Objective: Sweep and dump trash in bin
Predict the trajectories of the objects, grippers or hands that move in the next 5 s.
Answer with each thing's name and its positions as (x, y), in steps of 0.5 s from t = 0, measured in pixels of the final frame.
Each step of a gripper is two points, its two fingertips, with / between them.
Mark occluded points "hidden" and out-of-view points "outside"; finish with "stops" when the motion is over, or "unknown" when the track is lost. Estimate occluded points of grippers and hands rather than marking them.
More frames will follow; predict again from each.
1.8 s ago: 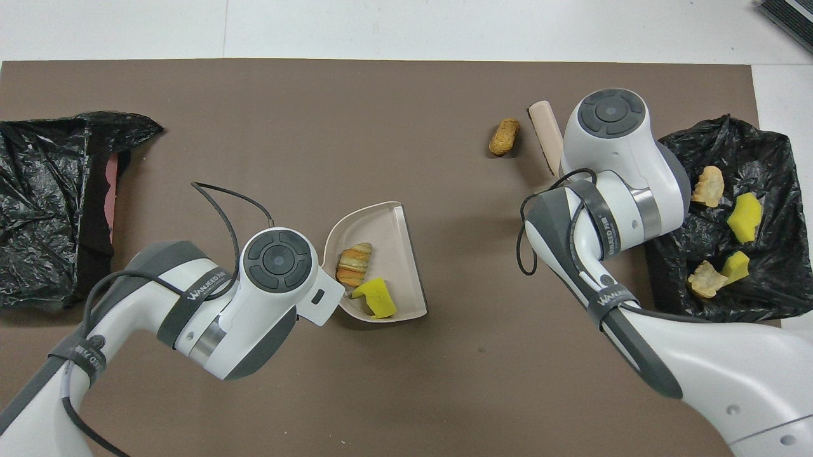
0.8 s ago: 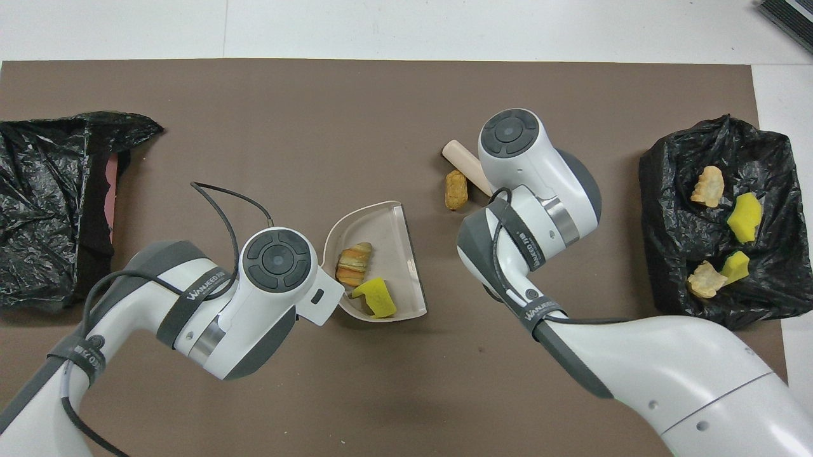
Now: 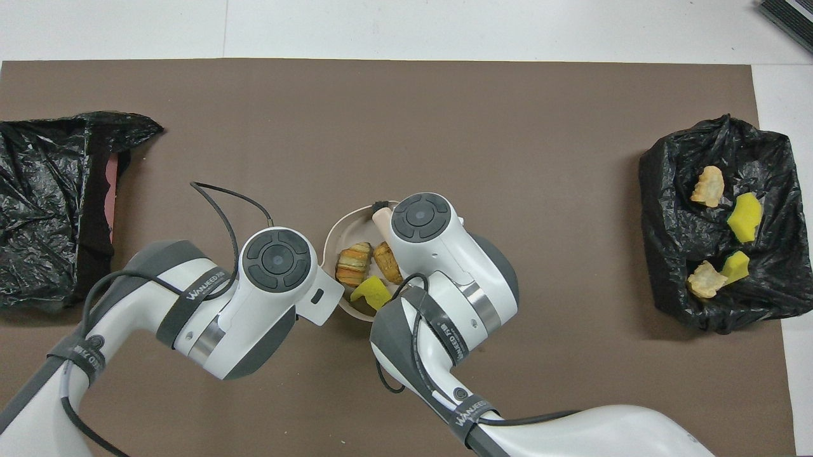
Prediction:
beige dustpan: (362, 265) (357, 266) (342, 264) (318, 246) (236, 217) (116, 189) (30, 187) (0, 203) hidden hidden hidden
beige hand brush: (417, 270) (423, 273) hidden (392, 348) (376, 365) hidden hidden (371, 377) stops
brown oval nugget: (387, 263) (380, 270) (367, 269) (345, 252) (266, 222) (145, 195) hidden hidden hidden (44, 220) (55, 223)
striped pastry piece: (354, 264) (349, 264) (337, 262) (313, 245) (233, 215) (111, 191) hidden hidden hidden (8, 221) (17, 226)
yellow sponge piece: (372, 294) (365, 297) (351, 295) (327, 279) (249, 252) (134, 227) hidden hidden hidden (0, 268) (0, 269)
robot's left gripper: (285, 290)/(282, 275) (276, 287)/(274, 271) (265, 277)/(264, 260) (239, 258)/(239, 242) (150, 230)/(150, 213) outside outside outside outside outside outside
robot's right gripper: (445, 302)/(434, 309) (464, 298)/(452, 304) (452, 342)/(438, 344) (404, 393)/(390, 394) (386, 410)/(372, 411) (389, 414)/(361, 416) (423, 367)/(369, 369) (514, 286)/(455, 297) (632, 237)/(567, 245) (747, 211)/(677, 213) outside/(751, 213)

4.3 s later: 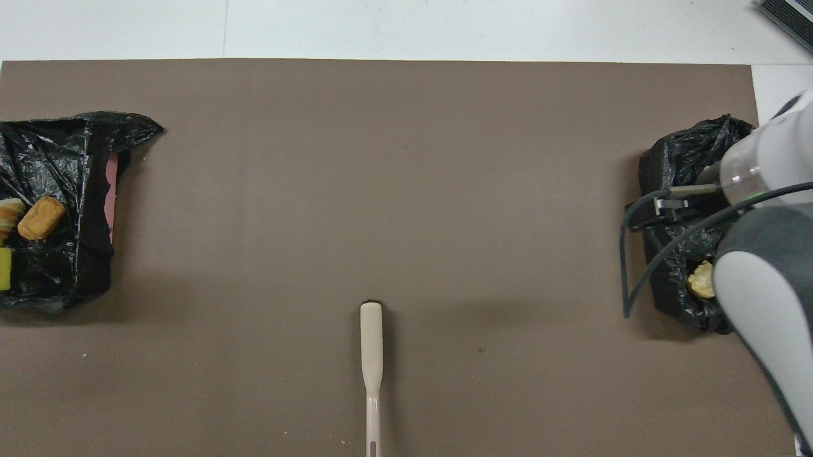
beige dustpan: hidden hidden (0, 203) (96, 179) (227, 152) (305, 138) (337, 143) (366, 148) (371, 172) stops
brown oval nugget: (41, 218) (51, 222) (62, 226) (62, 226) hidden hidden (62, 226) stops
striped pastry piece: (5, 220) (15, 225) (24, 230) hidden hidden (24, 230) stops
robot's left gripper: outside outside outside outside (184, 227)/(168, 218) (309, 218)/(293, 216) (349, 217)/(333, 218) (378, 219)/(362, 220) (380, 238)/(364, 238) (375, 236)/(338, 236) (303, 216)/(248, 209)
robot's right gripper: (703, 221)/(635, 223) (812, 212)/(739, 209) outside/(753, 219) stops

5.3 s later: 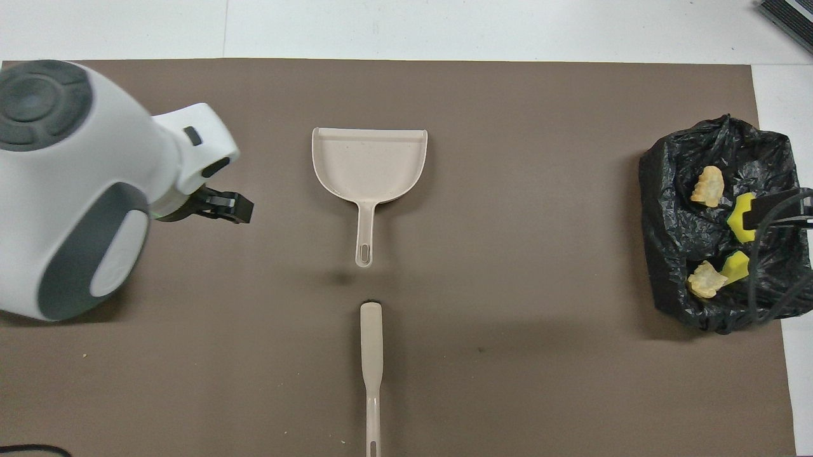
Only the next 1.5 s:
robot's left gripper: (232, 214)/(169, 203) (108, 214)/(33, 199) (46, 217)/outside (41, 209)/outside

